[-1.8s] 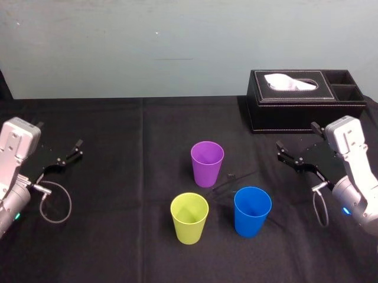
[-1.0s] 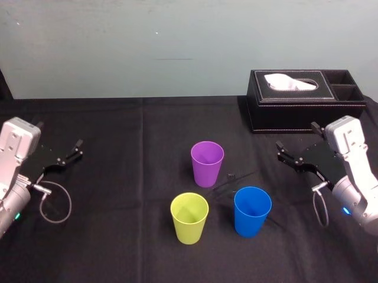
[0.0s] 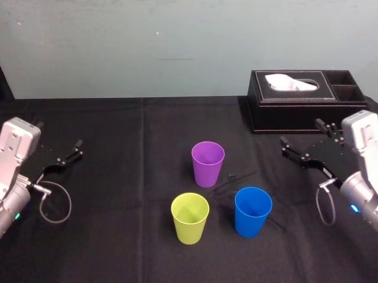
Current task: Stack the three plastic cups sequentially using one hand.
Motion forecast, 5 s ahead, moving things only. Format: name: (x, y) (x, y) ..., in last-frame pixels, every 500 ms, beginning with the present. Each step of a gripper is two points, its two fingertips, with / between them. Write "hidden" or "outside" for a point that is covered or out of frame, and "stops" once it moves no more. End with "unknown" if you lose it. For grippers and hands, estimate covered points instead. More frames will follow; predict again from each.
robot's right gripper: (283, 135)/(315, 119) (302, 140)/(335, 122) (304, 178)/(334, 153) (295, 217)/(321, 187) (278, 239)/(301, 207) (264, 239)/(286, 208) (260, 230)/(282, 202) (254, 227)/(277, 201) (247, 227)/(270, 200) (235, 224)/(258, 197) (226, 215)/(250, 189)

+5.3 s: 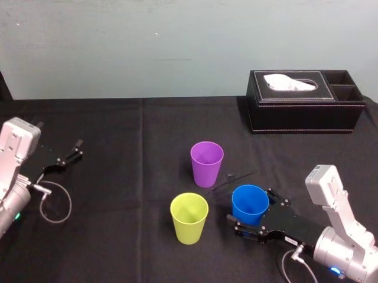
blue plastic cup: (250, 209) (248, 210) (249, 210) (261, 189) (245, 166) (229, 142) (216, 128) (208, 131) (206, 134) (206, 136) (206, 140)
robot's right gripper: (226, 215)/(249, 190) (229, 211)/(246, 192) (229, 210)/(247, 192) (240, 189)/(259, 171) (238, 149)/(258, 132) (211, 126)/(233, 111) (195, 124)/(217, 109) (188, 129)/(209, 113) (188, 132)/(208, 117) (187, 135)/(208, 119) (188, 140)/(208, 125)

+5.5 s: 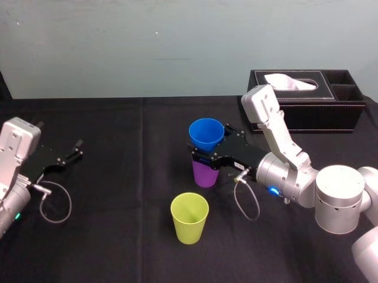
blue plastic cup: (206, 143) (207, 151) (207, 160) stops
robot's right gripper: (187, 142)/(208, 126) (185, 144)/(212, 124) (192, 144)/(219, 122) (215, 171)/(238, 144) (219, 219)/(236, 184) (208, 235)/(224, 200) (200, 238)/(216, 204) (196, 237)/(212, 205) (191, 236)/(207, 204) (183, 229)/(200, 198) (174, 229)/(192, 198)

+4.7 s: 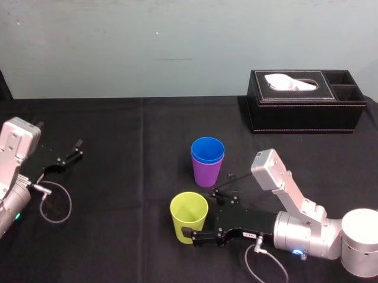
lime green plastic cup: (189, 217) (189, 217) (189, 216) (192, 212) (206, 188) (224, 152) (221, 128) (217, 127) (214, 129) (211, 132) (210, 136)
robot's right gripper: (180, 228)/(197, 197) (174, 229)/(191, 198) (176, 225)/(189, 201) (176, 224)/(189, 201) (194, 197)/(211, 176) (209, 154)/(228, 136) (204, 128)/(225, 112) (201, 128)/(222, 113) (198, 131)/(218, 116) (196, 133)/(216, 118) (194, 137)/(213, 123)

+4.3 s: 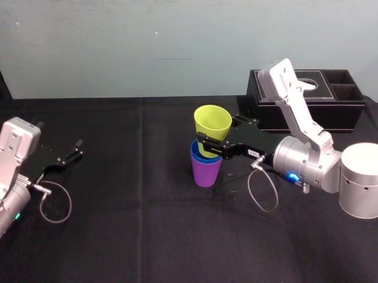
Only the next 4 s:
lime green plastic cup: (212, 130) (210, 135) (208, 139) (208, 148) (208, 156) stops
robot's right gripper: (197, 132)/(217, 117) (195, 136)/(214, 121) (193, 142)/(212, 126) (193, 144)/(212, 129) (190, 147)/(216, 126) (205, 136)/(233, 115) (258, 118)/(289, 102) (278, 136)/(307, 121) (276, 132)/(305, 117)

